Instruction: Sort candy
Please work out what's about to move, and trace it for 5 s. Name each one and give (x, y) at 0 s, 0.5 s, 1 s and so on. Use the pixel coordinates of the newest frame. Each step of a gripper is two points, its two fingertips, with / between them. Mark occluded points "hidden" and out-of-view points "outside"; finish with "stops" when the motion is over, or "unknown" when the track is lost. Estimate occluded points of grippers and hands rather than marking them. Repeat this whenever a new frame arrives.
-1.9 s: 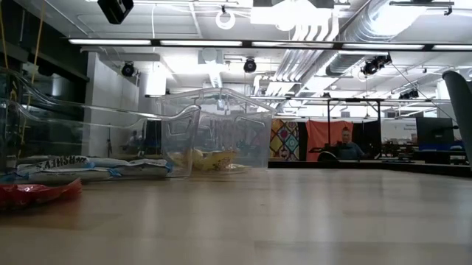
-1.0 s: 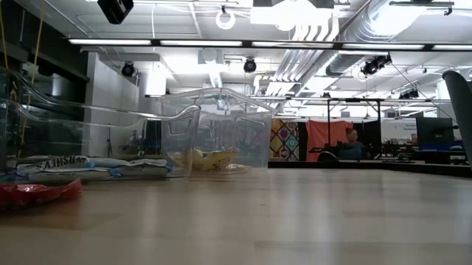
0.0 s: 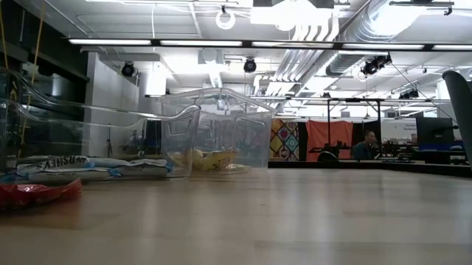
red candy packet: (33, 194) (33, 194) (29, 193) (19, 141) hidden hidden hidden hidden hidden hidden hidden
robot's left gripper: outside outside (47, 168)/outside (20, 157)/(8, 158) outside outside outside outside outside (223, 55)/(225, 44) outside
robot's right gripper: outside outside/(280, 9) outside outside outside outside outside outside outside outside outside

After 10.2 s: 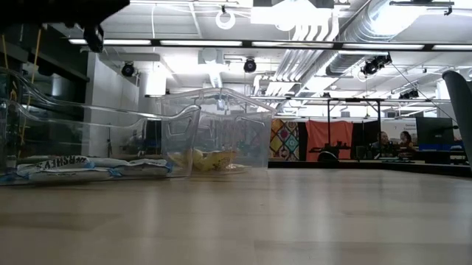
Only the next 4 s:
robot's left gripper: outside (124, 34)/(124, 34) (125, 47)/(125, 47) stops
robot's right gripper: outside (431, 2)/(431, 3) (393, 36)/(393, 36) (381, 44)/(381, 44) (382, 60)/(382, 60) stops

